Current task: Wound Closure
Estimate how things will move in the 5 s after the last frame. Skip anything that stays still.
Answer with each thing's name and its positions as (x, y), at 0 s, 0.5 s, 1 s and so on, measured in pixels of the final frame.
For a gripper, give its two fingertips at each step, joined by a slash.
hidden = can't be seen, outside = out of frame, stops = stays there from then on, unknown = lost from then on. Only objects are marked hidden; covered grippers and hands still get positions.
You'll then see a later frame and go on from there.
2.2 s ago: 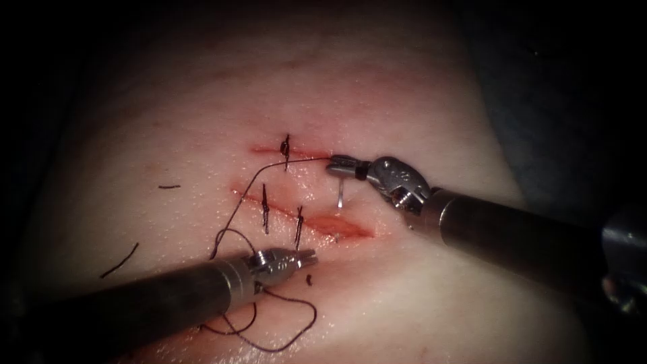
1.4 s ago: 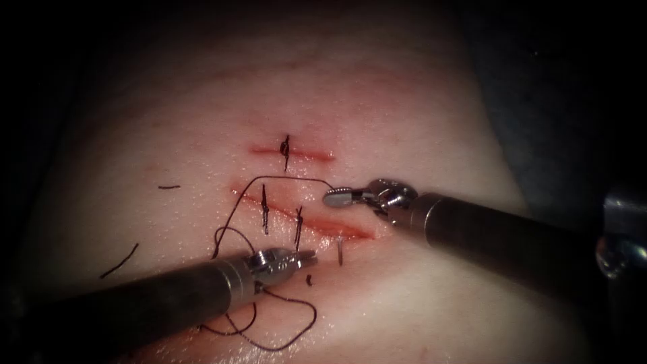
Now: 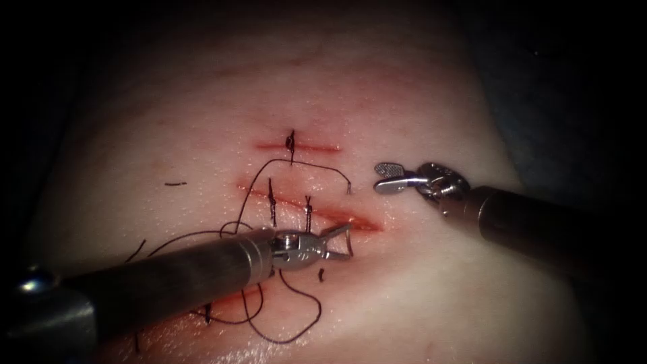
curved suture needle: (349, 221) (346, 228) (344, 242) (344, 268) (344, 270) (342, 235) (340, 201) (340, 184) (344, 193) (347, 200) (343, 199)
black suture thread: (258, 250) (257, 254) (258, 255) (260, 254) (265, 254) (274, 253) (283, 253) (289, 252) stops
left gripper: (350, 225)/(353, 256) (355, 235)/(356, 254) (359, 251)/(359, 263) (363, 277)/(361, 287) (363, 281)/(360, 292) (358, 254)/(357, 266) (354, 228)/(353, 239) (353, 216)/(353, 228) (357, 226)/(357, 238) (362, 234)/(361, 247) (365, 234)/(364, 246)
right gripper: (375, 168)/(374, 188) (374, 174)/(376, 201) (374, 180)/(377, 210) (375, 184)/(378, 215) (375, 186)/(379, 216) (375, 186)/(379, 210) (374, 185)/(379, 205) (370, 188)/(374, 203) (359, 195)/(362, 208) (349, 200)/(352, 211) (344, 196)/(348, 207)

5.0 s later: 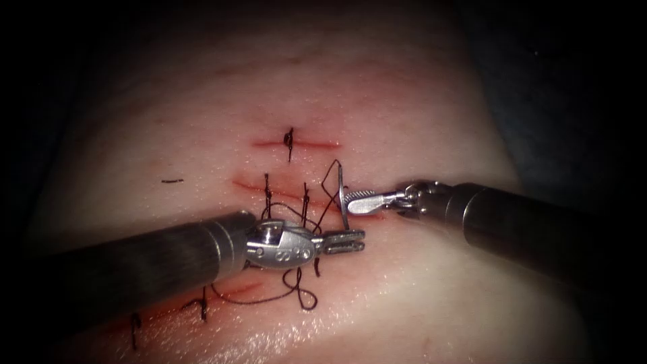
curved suture needle: (343, 199) (343, 200) (343, 200) (347, 202) (347, 204) (348, 207) (356, 212) (360, 214) (362, 220) (360, 217) (356, 199)
left gripper: (365, 234)/(364, 246) (364, 235)/(363, 247) (364, 236)/(363, 248) (368, 237)/(367, 250) (368, 240)/(368, 252) (358, 228)/(359, 266) (350, 216)/(353, 266) (350, 224)/(350, 231) (343, 210)/(341, 215) (339, 207)/(336, 212) (336, 209)/(331, 215)
right gripper: (344, 196)/(348, 207) (343, 193)/(348, 205) (343, 190)/(348, 202) (337, 194)/(341, 205) (332, 199)/(334, 207) (334, 201)/(335, 206) (342, 194)/(343, 200) (347, 187)/(347, 194) (349, 188)/(349, 197) (349, 183)/(349, 193) (352, 163)/(350, 174)

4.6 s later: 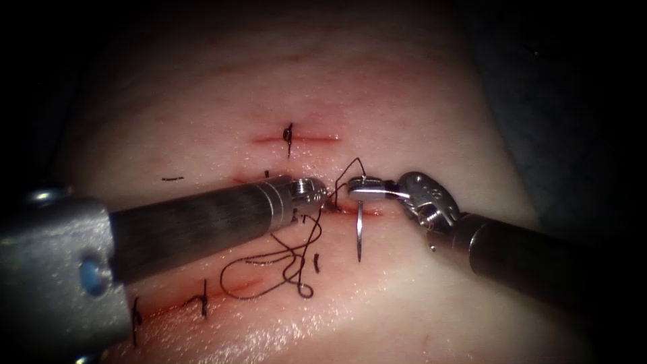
curved suture needle: (360, 216) (355, 194) (350, 194) (345, 197) (342, 197) (341, 195) (341, 194) (343, 189) (344, 190) (342, 199) (337, 215)
left gripper: (339, 207)/(335, 212) (336, 209)/(330, 215) (333, 209)/(327, 218) (332, 209)/(326, 218) (332, 214)/(327, 225) (335, 225)/(333, 240) (338, 235)/(339, 256) (337, 250)/(339, 269) (336, 261)/(337, 278) stops
right gripper: (349, 182)/(349, 191) (353, 159)/(350, 170) (346, 161)/(342, 171) (340, 167)/(337, 178) (336, 173)/(333, 184) (334, 175)/(333, 185) (333, 176)/(332, 187) (335, 172)/(334, 182) (335, 173)/(335, 181) (333, 183)/(333, 189) (325, 199)/(323, 204)

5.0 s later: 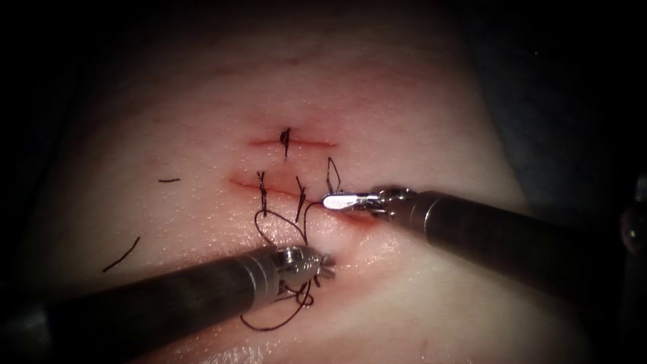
curved suture needle: (337, 215) (331, 222) (340, 219) (340, 217) (340, 215) (340, 214) (341, 215) (338, 222) (332, 235) (322, 251) (306, 246)
black suture thread: (289, 253) (284, 255) (292, 254) (291, 254) (291, 254) (291, 254) (292, 254) (291, 260) (289, 266) (286, 264) (288, 258)
left gripper: (335, 261)/(334, 276) (325, 264)/(325, 278) (311, 268)/(311, 279) (317, 251)/(317, 265) (323, 235)/(323, 251) (331, 230)/(329, 251) (340, 238)/(337, 253) (342, 240)/(339, 249) (339, 241)/(334, 249) (329, 243)/(324, 250) (301, 255)/(296, 264)
right gripper: (325, 199)/(323, 204) (319, 207)/(319, 212) (343, 191)/(350, 207) (348, 190)/(351, 205) (353, 188)/(351, 203) (357, 188)/(353, 203) (359, 192)/(354, 205) (355, 196)/(351, 207) (350, 201)/(347, 208) (348, 204)/(345, 212) (352, 204)/(348, 216)

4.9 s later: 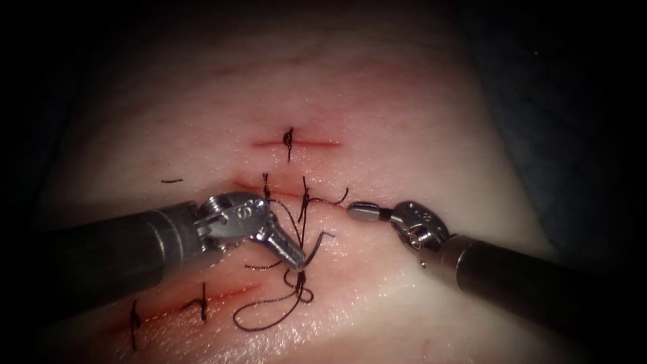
curved suture needle: (311, 257) (284, 200) (264, 175) (248, 171) (239, 171) (241, 176) (243, 181) (215, 197) (187, 213) (163, 225) (154, 220)
black suture thread: (287, 261) (291, 247) (292, 239) (290, 234) (289, 232) (290, 234) (290, 236) (283, 240) (276, 244) (271, 247) (270, 243)
left gripper: (306, 261)/(300, 269) (279, 232)/(277, 244) (262, 221)/(263, 235) (252, 222)/(254, 236) (247, 225)/(249, 239) (248, 230)/(250, 244) (249, 236)/(251, 249) (219, 250)/(222, 262) (190, 264)/(194, 276) (165, 274)/(169, 286) (157, 267)/(162, 279)
right gripper: (351, 205)/(348, 212) (355, 200)/(351, 230) (350, 200)/(345, 239) (338, 203)/(335, 242) (331, 208)/(328, 242) (329, 218)/(327, 240) (328, 229)/(327, 237) (327, 250)/(328, 272) (326, 271)/(329, 307) (325, 281)/(330, 327) (324, 247)/(329, 290)

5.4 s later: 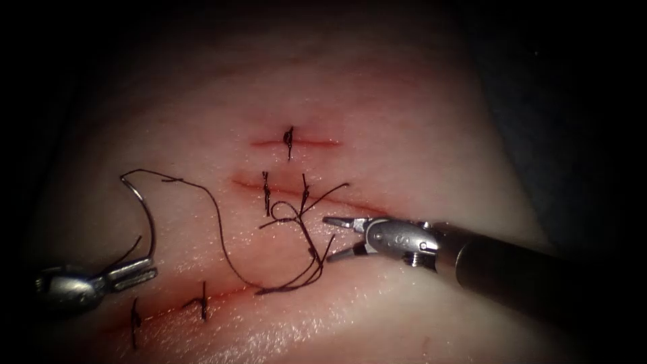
curved suture needle: (148, 215) (159, 214) (171, 213) (165, 211) (126, 196) (134, 198) (141, 201) stops
black suture thread: (270, 240) (276, 249) (282, 258) (281, 261) (262, 262) (262, 261) (263, 261) (264, 262) (261, 260) (255, 264) (253, 264)
left gripper: (151, 261)/(156, 273) (163, 259)/(168, 271) (176, 258)/(180, 270) (171, 258)/(175, 269) (129, 238)/(134, 250) (137, 241)/(142, 253) (145, 244)/(150, 256) stops
right gripper: (323, 219)/(328, 260) (322, 276)/(325, 299) (321, 332)/(321, 339) outside (351, 284)/(361, 331) (339, 260)/(345, 296) (327, 235)/(330, 262) (330, 249)/(331, 259) (317, 335)/(318, 342) outside (344, 244)/(353, 287)

